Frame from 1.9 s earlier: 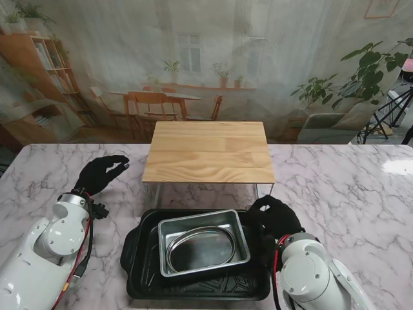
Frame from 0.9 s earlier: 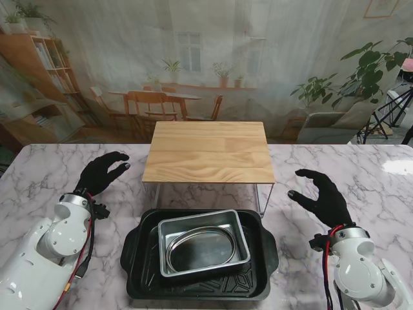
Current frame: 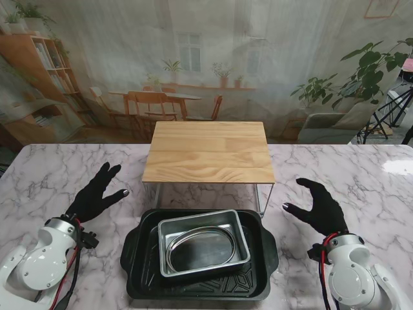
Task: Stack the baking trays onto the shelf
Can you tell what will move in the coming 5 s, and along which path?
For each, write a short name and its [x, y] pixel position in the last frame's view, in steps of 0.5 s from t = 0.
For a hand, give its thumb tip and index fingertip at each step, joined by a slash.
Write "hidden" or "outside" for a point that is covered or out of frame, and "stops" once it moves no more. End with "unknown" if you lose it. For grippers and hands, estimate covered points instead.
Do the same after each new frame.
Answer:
left hand: [127, 192]/[120, 167] [123, 213]/[118, 191] [127, 225]/[123, 207] [139, 236]/[134, 214] [145, 239]/[142, 217] [148, 243]/[145, 219] [148, 245]/[140, 219] [145, 243]/[132, 221] [145, 246]/[137, 224] [146, 243]/[140, 222] [146, 243]/[140, 222]
right hand: [284, 206]/[297, 181] [283, 220]/[299, 194] [275, 230]/[290, 207] [269, 235]/[277, 212] [267, 236]/[276, 214] [266, 238]/[276, 216] [266, 238]/[276, 216] [266, 238]/[276, 216] [266, 238]/[276, 216] [265, 239]/[274, 217] [261, 244]/[274, 217]

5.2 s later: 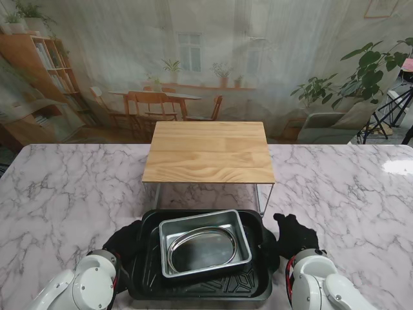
black baking tray: [201, 255] [201, 255] [202, 256] [202, 257] [201, 259] [199, 262] [200, 266] [200, 262] [200, 257] [202, 249] [206, 237]
rectangular steel pan: [205, 244] [205, 244] [205, 244] [205, 246] [204, 247] [203, 250] [203, 254] [203, 251] [203, 244] [205, 235] [210, 228]
oval steel dish: [203, 251] [203, 251] [203, 251] [203, 252] [202, 254] [201, 257] [201, 260] [201, 256] [201, 250] [204, 241] [207, 233]
left hand: [146, 243]/[141, 222] [146, 243]/[141, 222] [146, 243]/[141, 222] [146, 244]/[140, 224] [144, 244]/[138, 225] [142, 245]/[136, 226] [142, 244]/[134, 226] [140, 239]/[132, 221] [137, 232]/[129, 215] [138, 223]/[129, 206] [141, 209]/[131, 191]
right hand: [260, 246]/[274, 216] [256, 251]/[265, 225] [255, 248]/[264, 224] [254, 246]/[263, 222] [254, 246]/[262, 224] [254, 249]/[262, 227] [257, 251]/[265, 231] [258, 245]/[267, 225] [260, 236]/[269, 216] [265, 226]/[275, 207] [271, 217]/[281, 197]

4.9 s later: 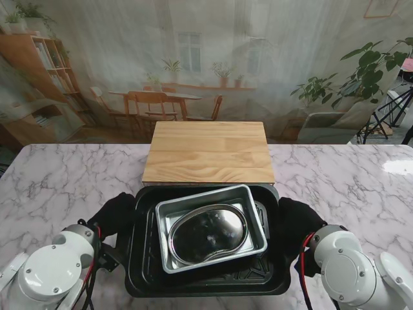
black baking tray: [206, 242] [204, 220] [202, 199] [200, 182] [199, 167] [199, 152] [199, 143] [202, 141] [203, 140] [203, 143] [203, 145]
rectangular steel pan: [210, 229] [207, 223] [204, 211] [202, 193] [202, 177] [202, 163] [202, 153] [204, 149] stops
oval steel dish: [208, 234] [205, 228] [205, 216] [203, 200] [203, 185] [203, 170] [203, 161] [204, 158] stops
left hand: [141, 214]/[132, 196] [140, 190]/[131, 172] [140, 169]/[131, 150] [138, 154]/[129, 136] [137, 140]/[128, 122] [139, 127]/[128, 108] [141, 118]/[130, 99] [146, 115]/[134, 97] [150, 115]/[139, 99] [157, 116]/[146, 104] [168, 110]/[158, 102]
right hand: [271, 220]/[281, 200] [271, 203]/[280, 184] [268, 183]/[278, 165] [265, 166]/[275, 147] [264, 149]/[274, 130] [262, 134]/[273, 116] [260, 126]/[271, 108] [260, 127]/[271, 109] [260, 125]/[271, 109] [253, 125]/[264, 111] [241, 121]/[252, 112]

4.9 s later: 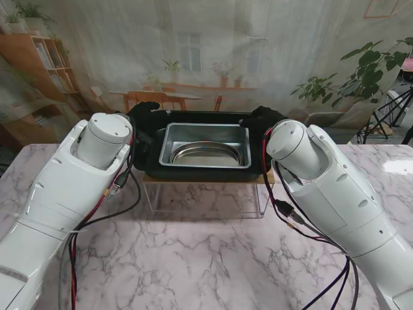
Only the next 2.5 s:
left hand: [168, 112]/[159, 105] [164, 98]/[156, 90] [130, 76]/[132, 72] [114, 112]/[119, 106] [109, 138]/[113, 133] [115, 150]/[117, 148]
right hand: [241, 122]/[252, 112] [244, 116]/[252, 108] [257, 113]/[262, 101] [261, 143]/[263, 126] [268, 165]/[269, 147] [270, 176]/[272, 161]

